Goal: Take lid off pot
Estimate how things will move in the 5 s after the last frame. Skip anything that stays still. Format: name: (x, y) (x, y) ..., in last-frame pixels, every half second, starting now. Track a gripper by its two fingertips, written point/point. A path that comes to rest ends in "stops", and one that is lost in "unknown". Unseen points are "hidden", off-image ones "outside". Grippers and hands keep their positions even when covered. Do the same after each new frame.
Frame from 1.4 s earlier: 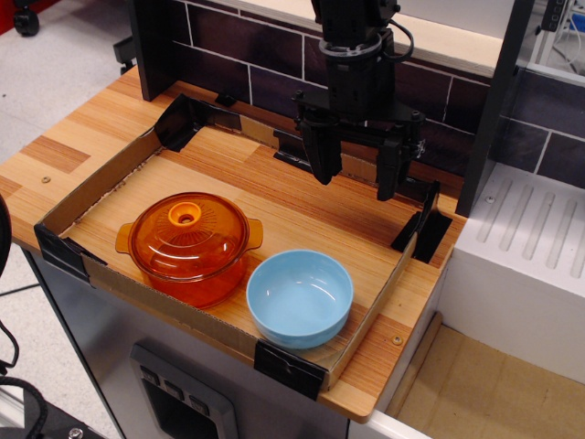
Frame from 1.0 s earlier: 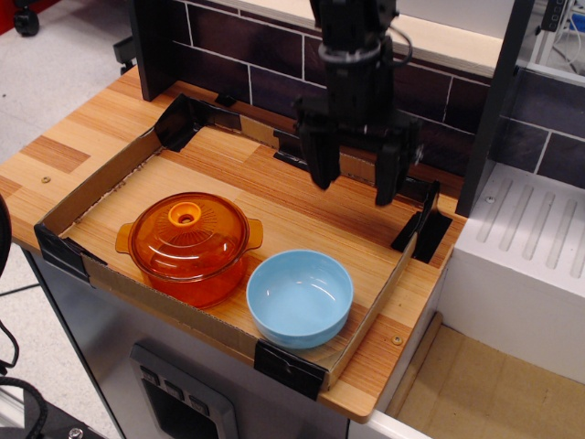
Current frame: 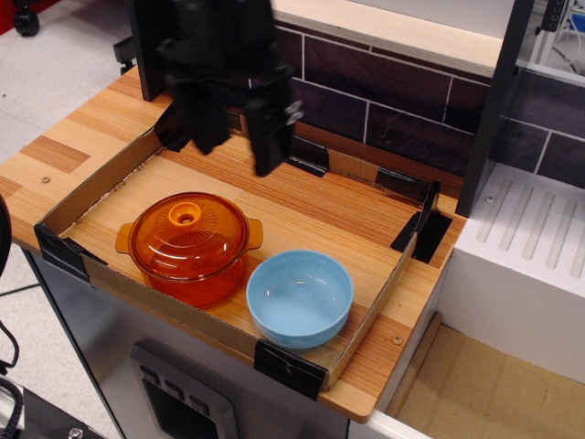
orange transparent lid: (188, 234) (188, 234) (188, 234) (188, 234) (190, 236) (192, 237) (203, 182) (226, 151) (223, 158) (211, 167) (205, 174)
black robot gripper: (209, 150)/(268, 172) (148, 175)/(205, 199) (152, 193)/(208, 218) (156, 212)/(211, 237) (163, 216)/(208, 236) (170, 216)/(202, 230) (179, 161)/(210, 171) (202, 133)/(235, 140) (202, 141)/(233, 148) (192, 152)/(221, 159) (183, 156)/(218, 165)

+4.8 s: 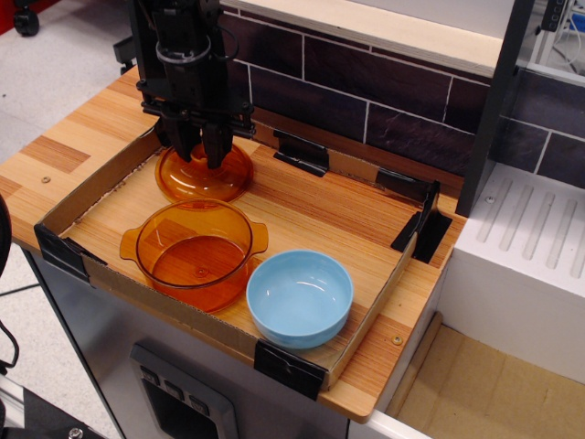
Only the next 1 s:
black robot gripper: (186, 158)/(214, 166) (178, 153)/(225, 164) (174, 150)/(231, 164)

